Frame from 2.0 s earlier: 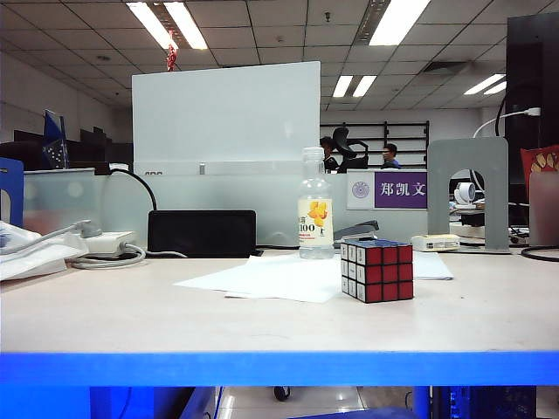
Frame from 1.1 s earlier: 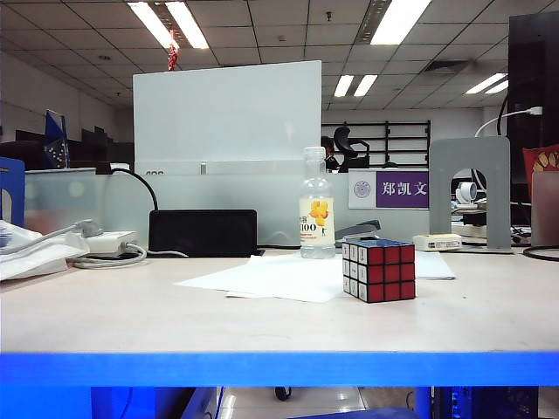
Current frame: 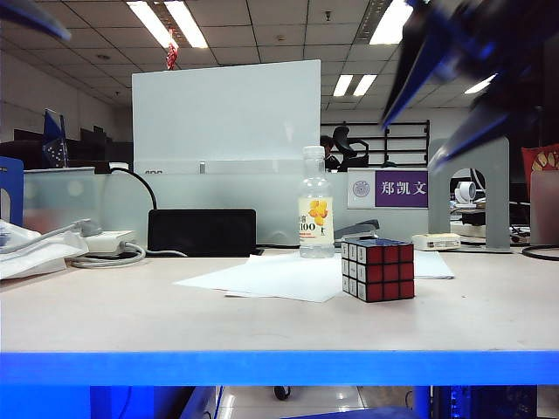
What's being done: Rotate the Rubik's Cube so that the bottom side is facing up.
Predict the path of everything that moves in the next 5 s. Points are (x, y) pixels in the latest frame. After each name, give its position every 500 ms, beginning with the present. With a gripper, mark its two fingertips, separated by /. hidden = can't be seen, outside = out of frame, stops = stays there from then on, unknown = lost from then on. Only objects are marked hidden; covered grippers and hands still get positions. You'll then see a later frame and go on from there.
Rubik's Cube: (376, 271) (378, 270) (383, 269) (404, 271) (404, 271) (397, 271) (371, 271) (338, 264) (336, 264) (344, 273) (342, 273)
white paper sheet: (313, 277) (313, 277) (312, 277) (310, 277) (310, 277) (307, 277) (301, 276) stops
left gripper: (69, 37)/(118, 0) (58, 59)/(113, 8) (40, 72)/(100, 20) (32, 77)/(94, 27) (31, 78)/(93, 28) (31, 78)/(93, 28) (31, 78)/(93, 28) (29, 78)/(92, 29) (23, 82)/(86, 32) (22, 83)/(85, 33) (19, 84)/(82, 36)
right gripper: (383, 127)/(431, 169) (352, 206)/(407, 221) (345, 247)/(397, 243) (373, 279)/(424, 267) (375, 284)/(430, 271) (364, 281)/(422, 271) (358, 277)/(398, 272) (324, 258)/(373, 269) (322, 244)/(375, 268) (324, 245)/(379, 268) (314, 254)/(373, 266)

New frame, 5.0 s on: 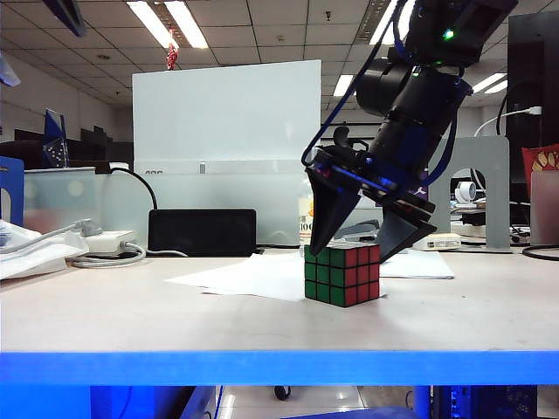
Rubik's Cube: (341, 273) (336, 269) (310, 259) (302, 234) (307, 256) (321, 267) (326, 269) stops
left gripper: (19, 84)/(82, 36) (18, 85)/(82, 37) (18, 85)/(81, 37) (17, 85)/(81, 37) (13, 87)/(78, 39) (12, 87)/(77, 39) (8, 88)/(74, 44) (14, 85)/(79, 45) outside outside outside
right gripper: (314, 255)/(372, 266) (319, 250)/(362, 258) (295, 236)/(341, 254) (292, 202)/(335, 238) (296, 225)/(340, 271) (302, 241)/(353, 283) (316, 217)/(365, 238) (335, 113)/(381, 122) (363, 5)/(404, 4) outside outside

